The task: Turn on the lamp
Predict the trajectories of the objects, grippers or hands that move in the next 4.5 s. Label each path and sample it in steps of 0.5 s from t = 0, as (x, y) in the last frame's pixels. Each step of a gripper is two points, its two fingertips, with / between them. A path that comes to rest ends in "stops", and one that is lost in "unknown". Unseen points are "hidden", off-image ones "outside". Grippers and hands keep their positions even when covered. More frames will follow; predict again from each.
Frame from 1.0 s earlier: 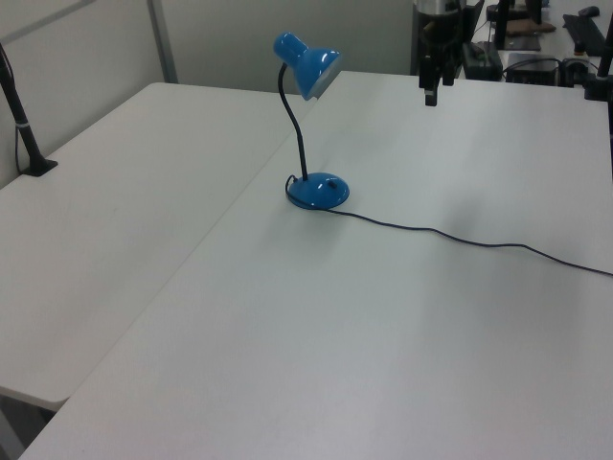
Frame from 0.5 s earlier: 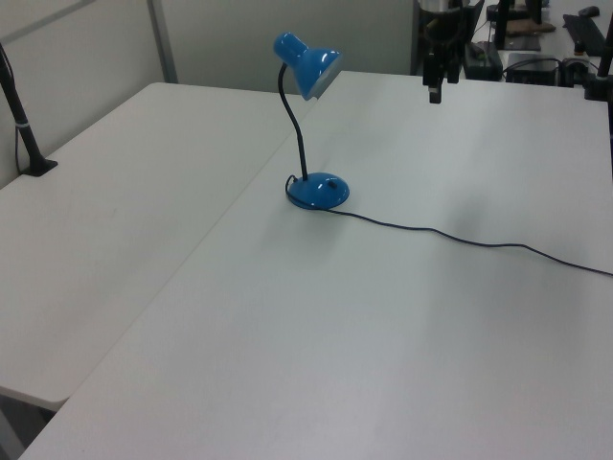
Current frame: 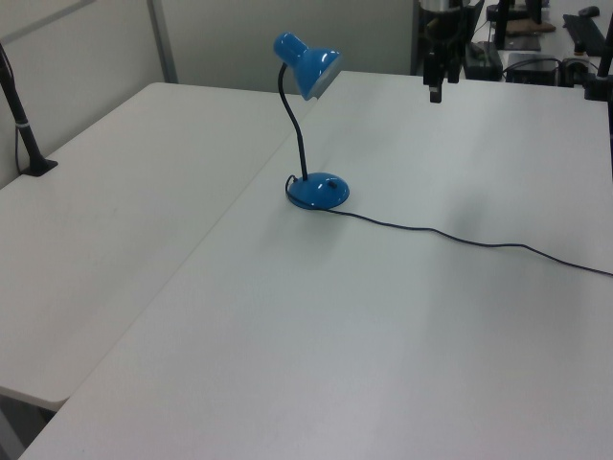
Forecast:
gripper: (453, 83)/(436, 102) (423, 101)/(417, 108) (384, 130)/(384, 130) (351, 155)/(351, 155) (337, 177)/(336, 177) (328, 182)/(328, 182) (326, 182)/(326, 182) (342, 158)/(341, 158) (421, 111)/(414, 118) unknown

